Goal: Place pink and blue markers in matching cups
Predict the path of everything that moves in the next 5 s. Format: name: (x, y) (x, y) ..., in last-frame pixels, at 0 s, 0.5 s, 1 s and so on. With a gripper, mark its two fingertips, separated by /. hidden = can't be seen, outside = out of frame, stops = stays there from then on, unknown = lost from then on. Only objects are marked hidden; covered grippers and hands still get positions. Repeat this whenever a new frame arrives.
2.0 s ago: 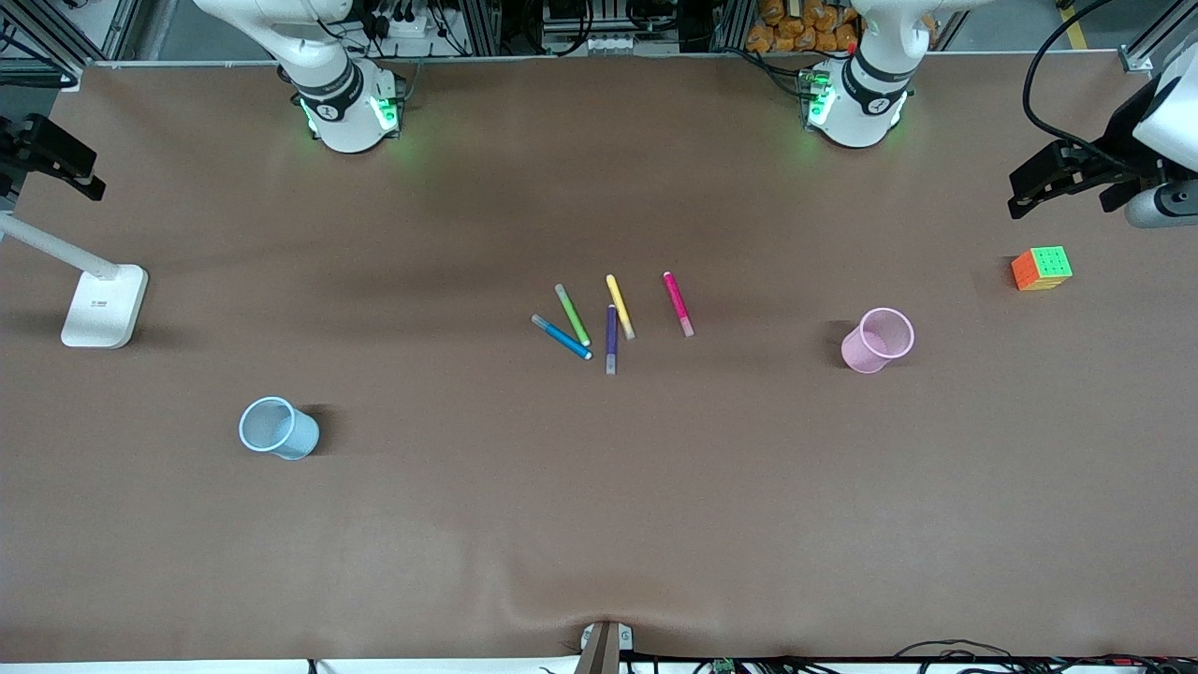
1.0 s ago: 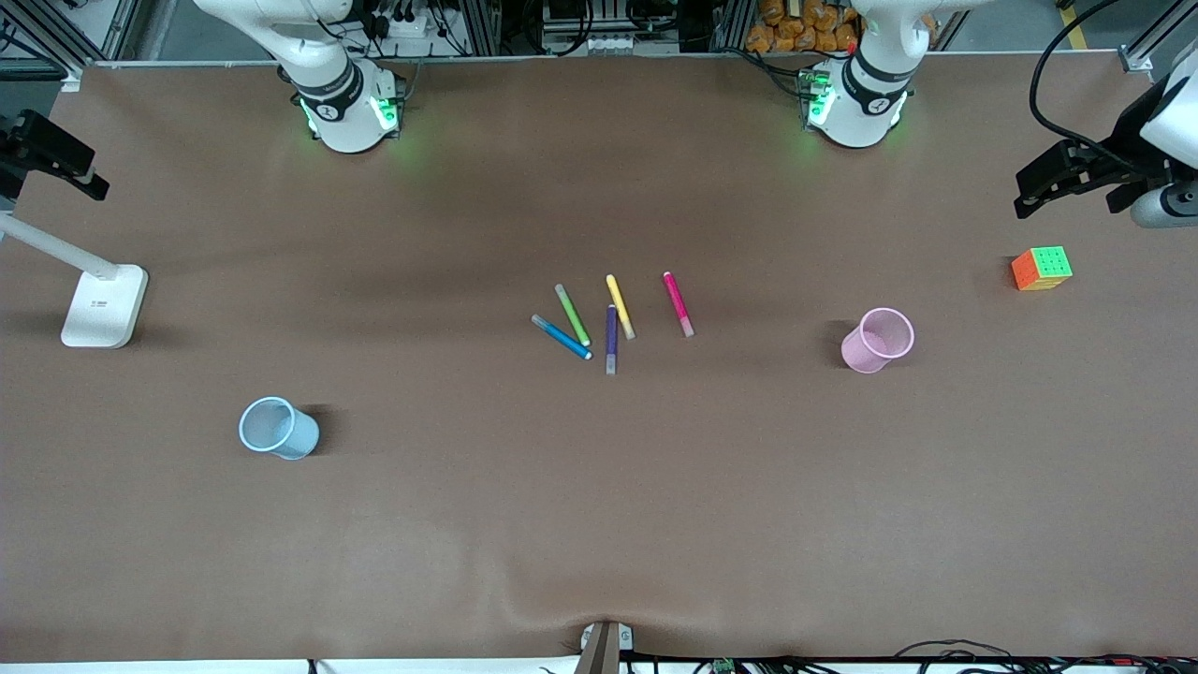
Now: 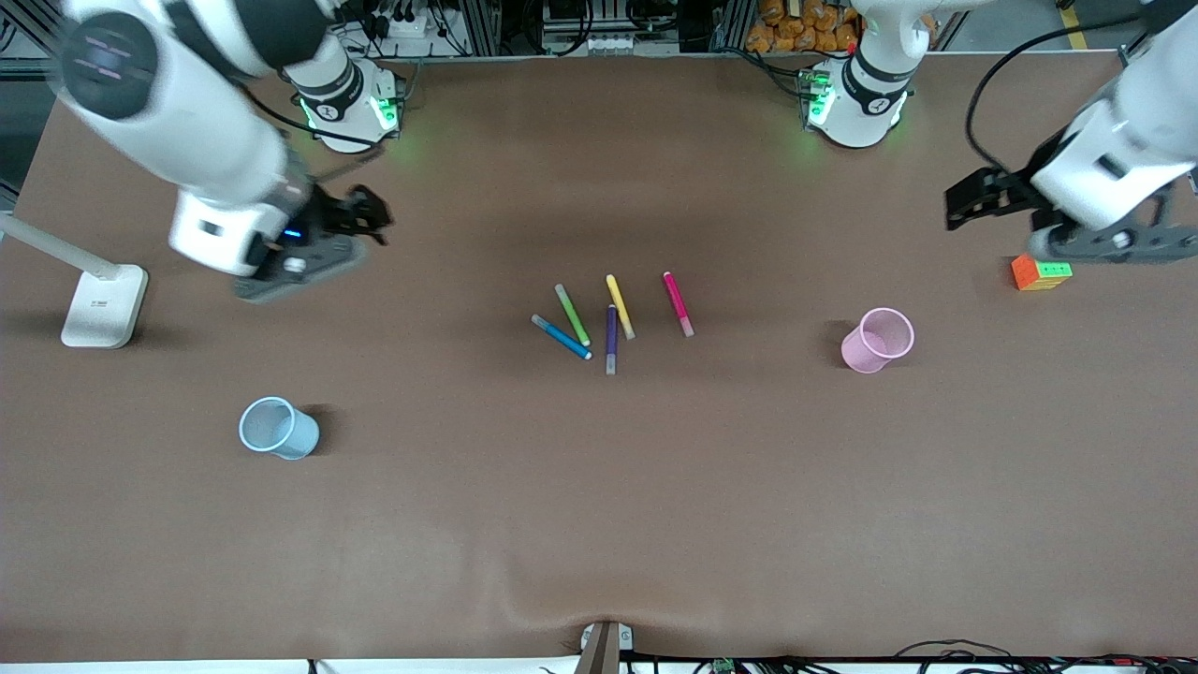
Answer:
blue marker: (562, 337) (562, 337) (562, 337) (562, 337) (562, 337) (562, 337) (562, 339) (557, 346) (537, 349) (485, 352) (436, 361)
robot's left gripper: (951, 228)/(1030, 228) (839, 240)/(911, 237) (763, 250)/(827, 246) (738, 263)/(797, 261) (705, 273)/(761, 268) (680, 298)/(732, 288) (684, 303)/(734, 291) (676, 311)/(724, 298) (666, 316)/(712, 302) stops
robot's right gripper: (315, 266)/(381, 239) (418, 316)/(472, 287) (466, 329)/(512, 299) (503, 339)/(544, 308) (517, 351)/(555, 321) (525, 352)/(561, 323) (534, 350)/(559, 329) (545, 344)/(554, 336) (527, 340)/(536, 332) (468, 342)/(477, 332) (380, 364)/(388, 352)

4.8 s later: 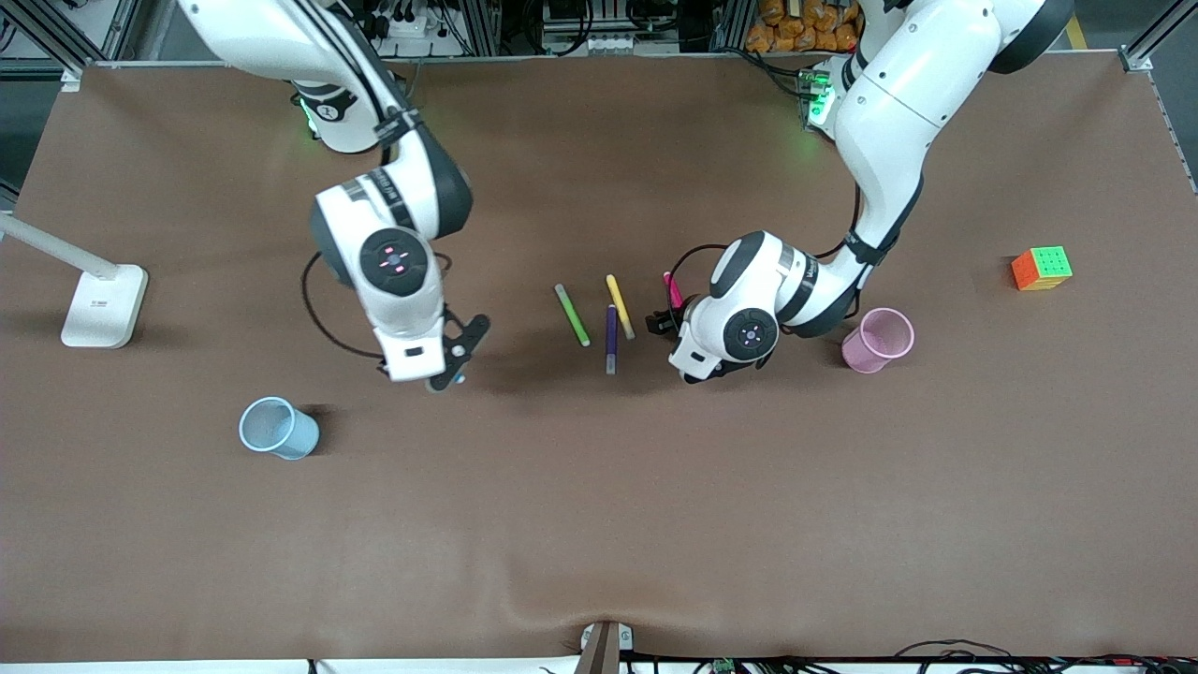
blue marker: (436, 361) hidden hidden hidden hidden hidden hidden hidden (273, 429) stops
pink marker: (678, 303) (678, 303) (678, 303) (678, 304) (682, 308) (708, 316) (753, 319) (808, 325) (867, 325) (903, 333) (905, 348)
robot's left gripper: (659, 317)/(703, 304) (663, 314)/(702, 302) (670, 315)/(700, 305) (674, 315)/(692, 309) (679, 318)/(687, 315) (709, 329)/(718, 325) (758, 329)/(768, 326) (801, 336)/(812, 332) (880, 340)/(892, 337) (914, 344)/(926, 340) (927, 371)/(937, 366)
robot's right gripper: (411, 358)/(420, 346) (327, 374)/(334, 361) (248, 390)/(255, 376) (207, 404)/(214, 390) (208, 416)/(215, 403) (220, 424)/(227, 411) (224, 427)/(231, 414) (223, 429)/(231, 413) (219, 431)/(230, 411) (193, 436)/(209, 413) (169, 421)/(202, 387)

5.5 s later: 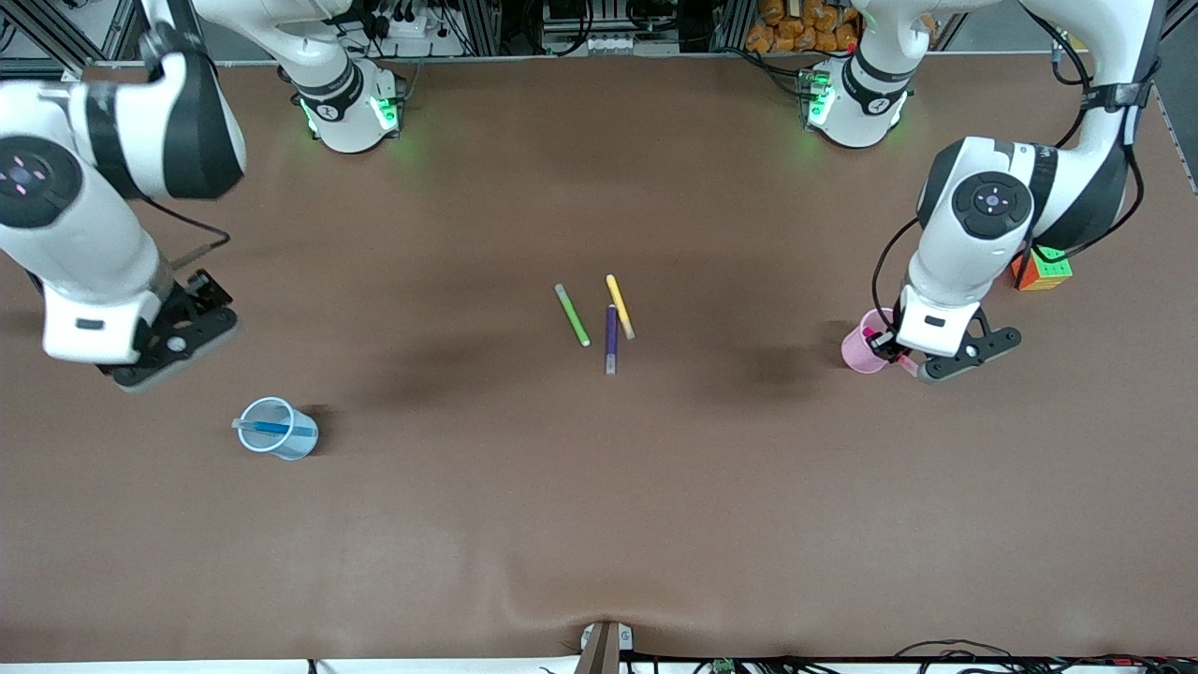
pink marker: (893, 352) (903, 349) (917, 347) (902, 344) (887, 346) stops
robot's left gripper: (895, 359)/(904, 355) (908, 355)/(918, 351) (918, 351)/(927, 347) (910, 346)/(924, 340) (899, 353)/(948, 330) (890, 347)/(944, 322) (909, 323)/(972, 301) (945, 296)/(1014, 274) (1001, 278)/(1081, 266) (1025, 272)/(1111, 267) (1050, 236)/(1142, 232)
robot's right gripper: (145, 364)/(211, 324) (114, 269)/(192, 245) (78, 245)/(159, 230) (41, 250)/(120, 242) (36, 259)/(115, 252) (42, 247)/(120, 240) stops

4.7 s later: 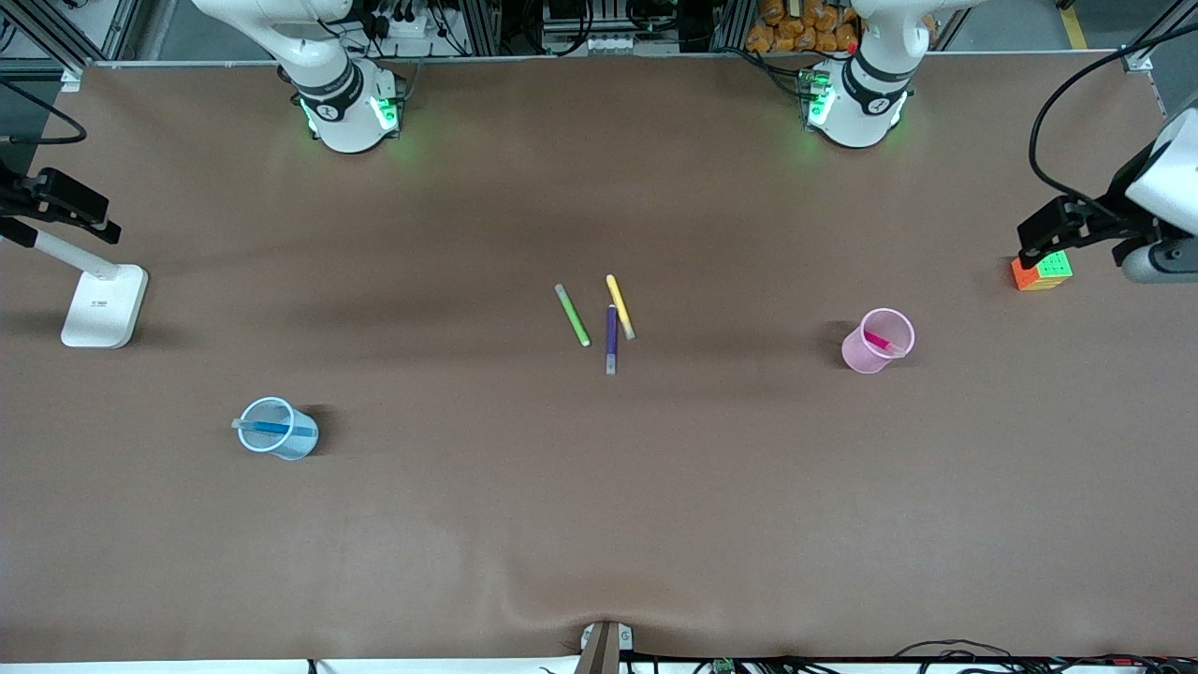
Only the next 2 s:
robot's left gripper: (1031, 265)/(1119, 261) (1048, 219)/(1140, 217) (1042, 195)/(1129, 193) (1030, 189)/(1116, 187) (1022, 186)/(1107, 180)

